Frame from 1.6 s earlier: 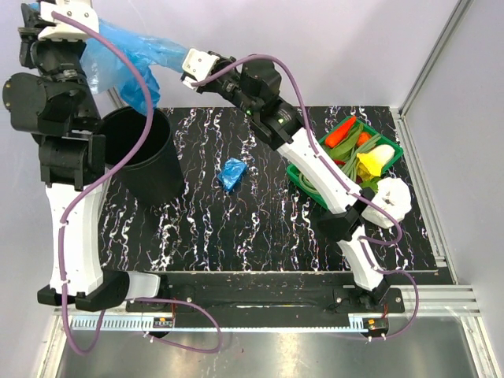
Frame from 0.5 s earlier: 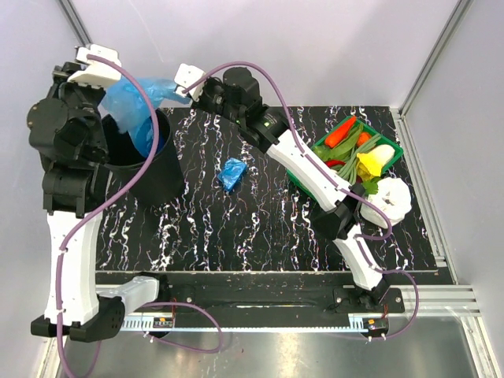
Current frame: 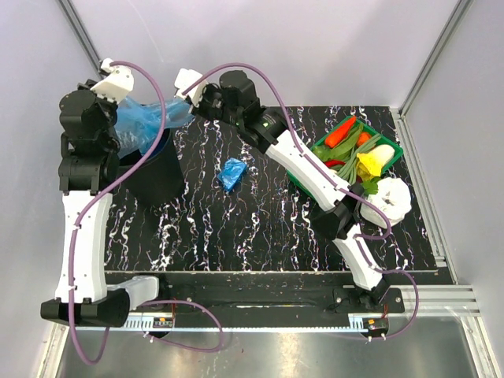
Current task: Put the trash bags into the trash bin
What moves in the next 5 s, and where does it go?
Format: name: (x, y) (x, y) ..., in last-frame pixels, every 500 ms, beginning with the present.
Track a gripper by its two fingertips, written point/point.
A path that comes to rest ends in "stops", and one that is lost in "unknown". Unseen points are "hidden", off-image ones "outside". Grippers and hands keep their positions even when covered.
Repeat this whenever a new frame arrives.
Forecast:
unfolded blue trash bag: (144, 124) (148, 137) (152, 147) (157, 152) (162, 154) (161, 151) (162, 151) (164, 150) (163, 150) (163, 148) (161, 146)
robot's left gripper: (76, 98)/(76, 98) (77, 139)/(77, 139) (93, 139)/(93, 139) (110, 158)/(110, 158) (105, 161)/(116, 169) (81, 132)/(110, 154) (108, 139)/(135, 163) (136, 146)/(158, 170) (145, 142)/(165, 165) (141, 130)/(164, 153) (118, 116)/(145, 134)
robot's right gripper: (189, 98)/(189, 98) (197, 122)/(197, 122) (194, 130)/(194, 130) (198, 143)/(198, 143) (197, 138)/(200, 132) (197, 124)/(202, 116) (199, 124)/(203, 116) (198, 121)/(202, 113) (199, 123)/(203, 115) (199, 122)/(203, 114) (197, 126)/(203, 113)

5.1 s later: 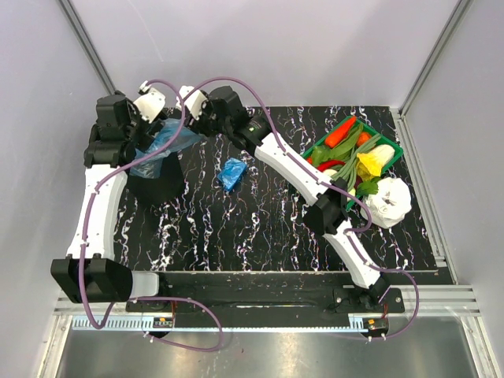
unfolded blue trash bag: (160, 145) (157, 146) (157, 146) (160, 150) (161, 151) (166, 151) (177, 154) (206, 163) (234, 165) (263, 171) (286, 180)
black trash bin: (140, 155) (140, 155) (140, 155) (140, 155) (140, 155) (143, 154) (164, 159) (199, 165) (226, 163) (254, 164) (278, 172)
robot's left gripper: (114, 116)/(141, 133) (110, 104)/(142, 122) (134, 132)/(160, 153) (145, 138)/(166, 159) (149, 143)/(166, 160) (160, 152)/(165, 158) (176, 160)/(176, 160) (209, 169)/(209, 169) (240, 170)/(240, 171) (266, 174)/(266, 175) (293, 187)/(293, 187)
robot's right gripper: (195, 127)/(203, 111) (194, 125)/(203, 110) (195, 126)/(203, 110) (197, 130)/(205, 115) (199, 130)/(206, 115) (202, 139)/(209, 124) (206, 129)/(214, 113) (230, 130)/(239, 114) (268, 139)/(278, 123) (296, 142)/(308, 127) (311, 148)/(324, 133)

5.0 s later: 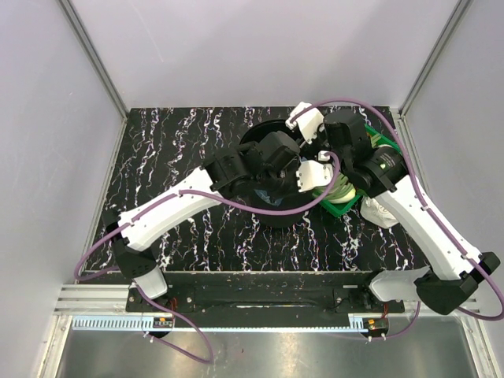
unfolded blue trash bag: (288, 181) (285, 182) (282, 181) (285, 180) (280, 180) (278, 179) (276, 177) (276, 173) (275, 166) (272, 164) (269, 163)
robot's left gripper: (292, 187)/(292, 188) (287, 190)/(287, 191) (284, 176)/(289, 197) (281, 165)/(290, 199) (242, 131)/(257, 161) (253, 141)/(258, 168) (258, 148)/(258, 148) (259, 138)/(259, 138) (251, 128)/(251, 128) (248, 124)/(248, 124) (249, 122)/(249, 122)
robot's right gripper: (312, 150)/(326, 135) (315, 159)/(329, 145) (323, 150)/(337, 136) (324, 138)/(339, 125) (315, 151)/(329, 135) (315, 161)/(327, 144) (314, 161)/(326, 144) (306, 163)/(314, 148) (305, 157)/(311, 145) (304, 161)/(311, 148) (299, 166)/(306, 151)

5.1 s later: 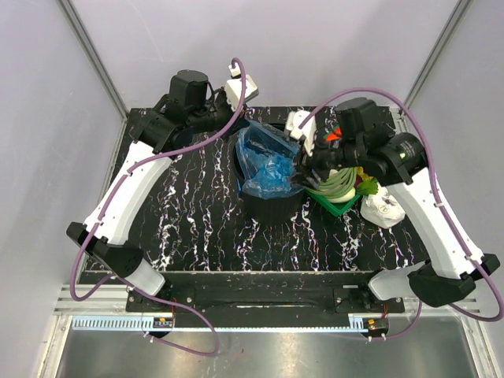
robot's left gripper: (249, 122)/(249, 122) (251, 125)/(251, 125) (251, 127)/(251, 127) (250, 126)/(250, 126) (236, 123)/(236, 123) (224, 122)/(224, 122) (220, 134)/(220, 134) (210, 134)/(210, 134) (207, 139)/(207, 139) (215, 147)/(215, 147) (215, 134)/(215, 134)
robot's right gripper: (289, 179)/(294, 161) (278, 200)/(281, 182) (279, 187)/(279, 186) (281, 188)/(281, 188) (295, 188)/(295, 188) (312, 183)/(312, 183) (321, 197)/(321, 197) (324, 198)/(324, 198) (331, 197)/(331, 197) (322, 198)/(322, 198) (320, 192)/(320, 192)

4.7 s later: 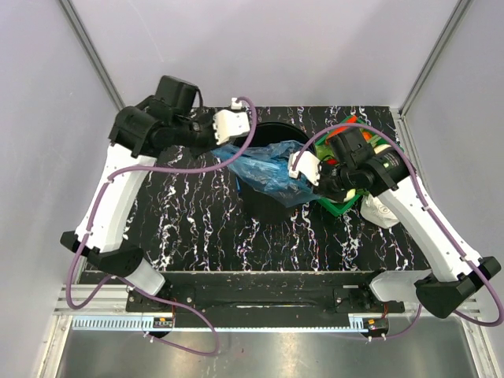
unfolded blue trash bag: (269, 172) (268, 171) (267, 171) (266, 171) (267, 173) (269, 170) (267, 164) (266, 159) (267, 155) (270, 153) (273, 150)
robot's left gripper: (221, 145)/(221, 145) (213, 136)/(213, 136) (210, 154)/(210, 154) (214, 159)/(214, 159) (215, 164)/(215, 164) (208, 174)/(208, 174) (210, 156)/(210, 156) (213, 149)/(214, 150) (217, 143)/(218, 145) (218, 154)/(218, 154) (222, 159)/(222, 159)
robot's right gripper: (320, 194)/(320, 194) (321, 190)/(321, 190) (318, 195)/(318, 195) (322, 196)/(322, 196) (326, 193)/(326, 193) (326, 177)/(326, 177) (325, 174)/(327, 165) (324, 172)/(327, 157) (321, 172)/(326, 150) (321, 175)/(327, 152) (323, 180)/(329, 159)

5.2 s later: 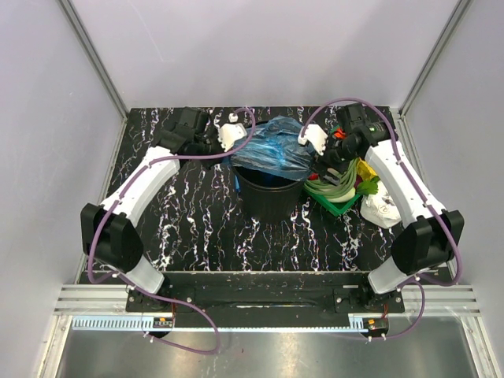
robot's left gripper: (223, 161)/(223, 161) (226, 166)/(226, 166) (214, 149)/(226, 172) (193, 121)/(211, 143) (218, 141)/(227, 164) (235, 157)/(240, 185) (248, 167)/(249, 191) (247, 173)/(247, 181) (249, 176)/(249, 184) (250, 184)/(249, 185) (251, 186)/(251, 186)
robot's right gripper: (323, 181)/(330, 160) (325, 179)/(334, 157) (328, 172)/(341, 151) (327, 157)/(344, 141) (313, 177)/(322, 166) (311, 184)/(317, 177) (314, 180)/(314, 180) stops

